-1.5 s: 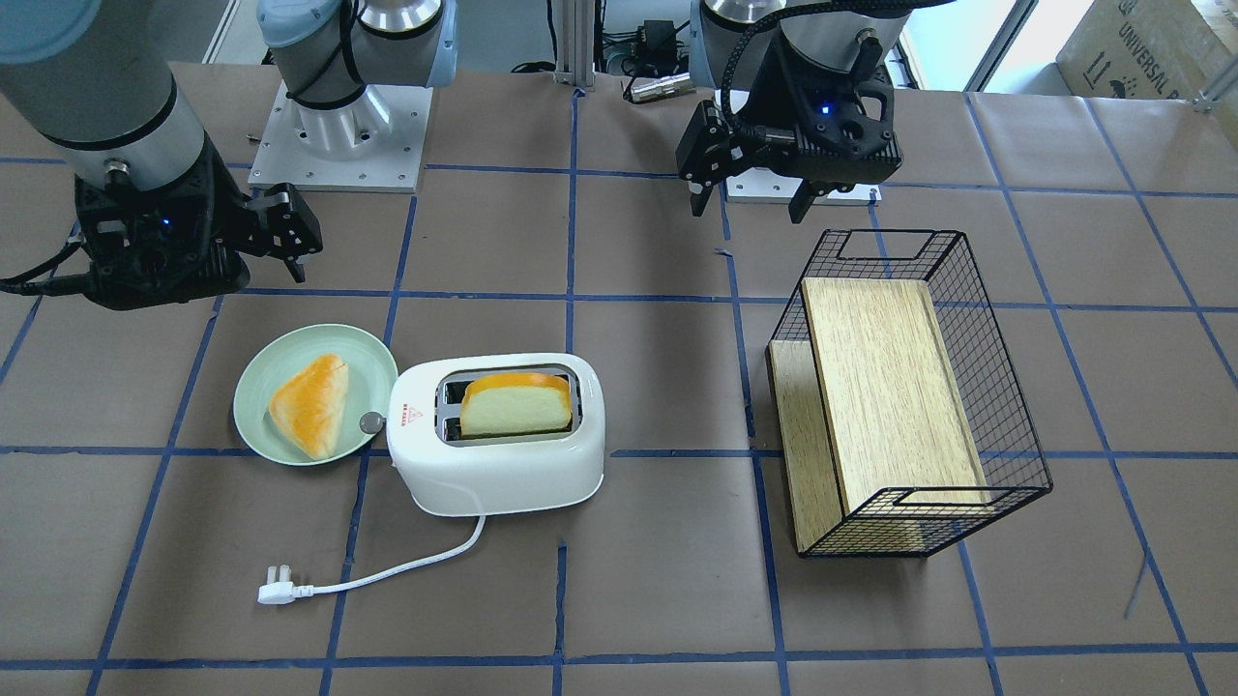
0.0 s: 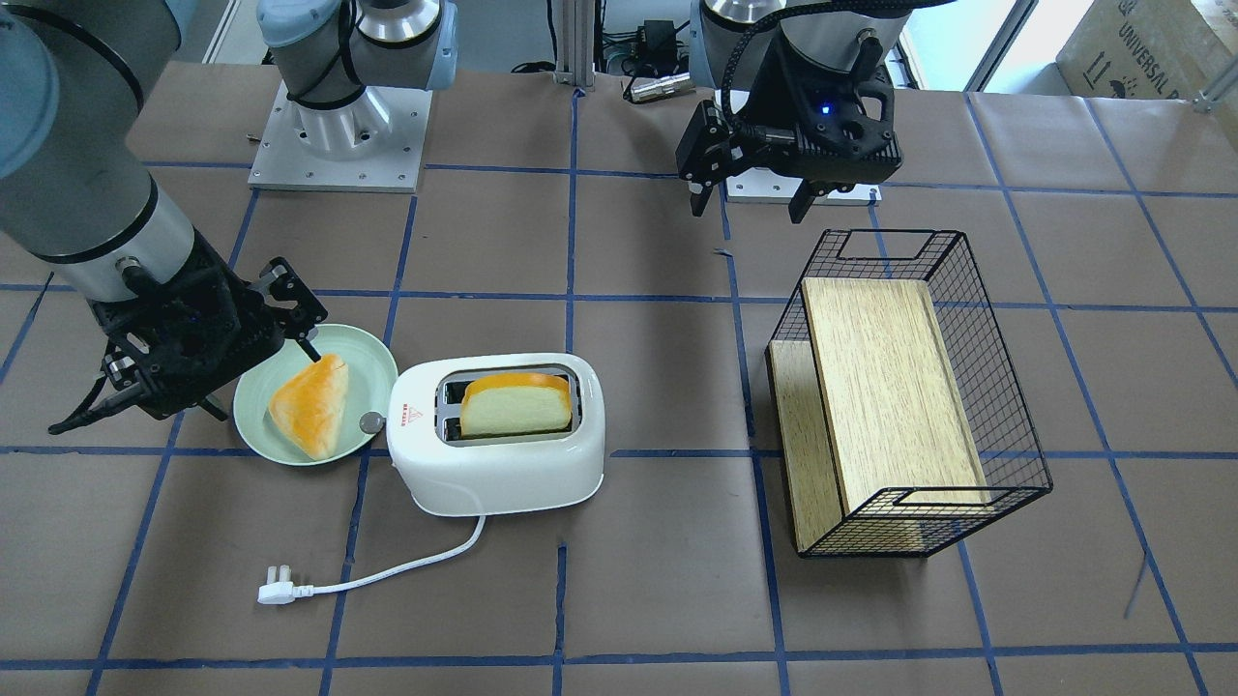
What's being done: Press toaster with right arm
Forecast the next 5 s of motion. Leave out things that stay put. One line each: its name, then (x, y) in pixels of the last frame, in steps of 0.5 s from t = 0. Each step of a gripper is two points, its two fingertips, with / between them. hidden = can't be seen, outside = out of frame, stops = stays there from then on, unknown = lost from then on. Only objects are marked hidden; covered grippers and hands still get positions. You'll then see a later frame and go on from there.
left gripper: (315, 358)/(220, 414) (323, 383)/(270, 415) (332, 406)/(317, 416) (346, 411)/(334, 419) (360, 415)/(350, 422) (370, 420)/(362, 426) (375, 431)/(367, 437) (373, 427)/(365, 433) (370, 423)/(362, 429) (366, 404)/(350, 415) (359, 331)/(304, 368)

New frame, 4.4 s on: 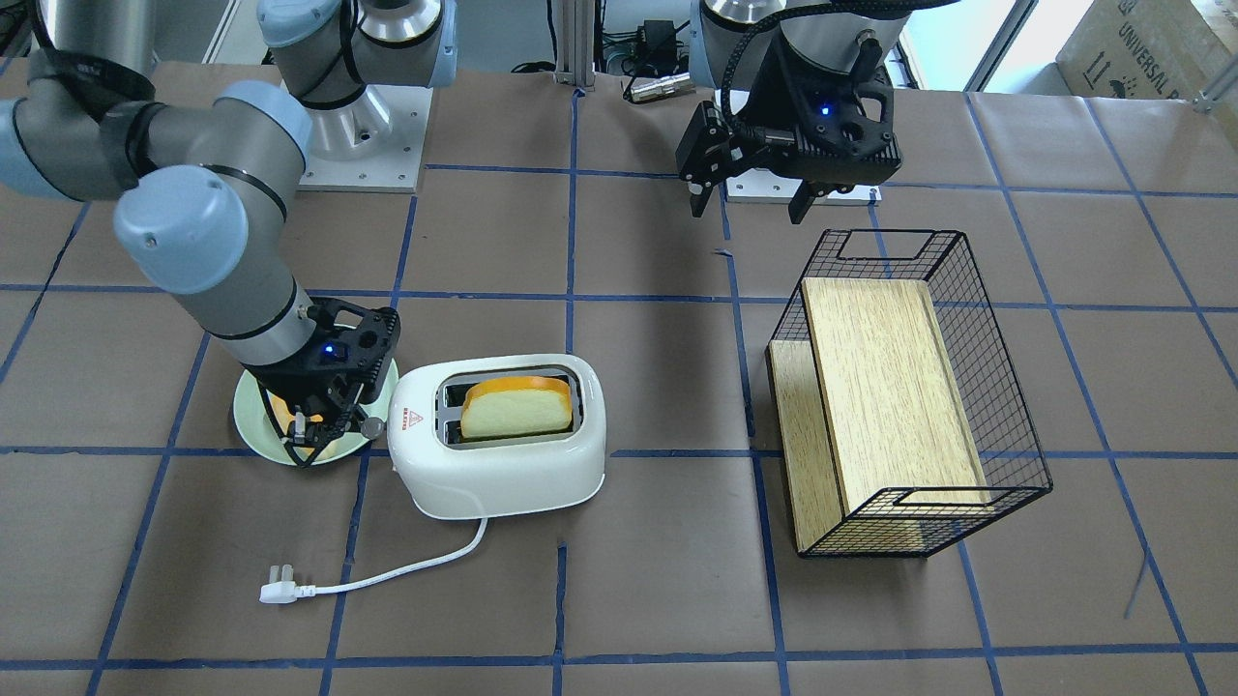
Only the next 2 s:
left gripper: (368, 420)/(360, 425) (360, 347)/(314, 378) (353, 280)/(269, 333) (344, 274)/(249, 310) (334, 269)/(228, 287)

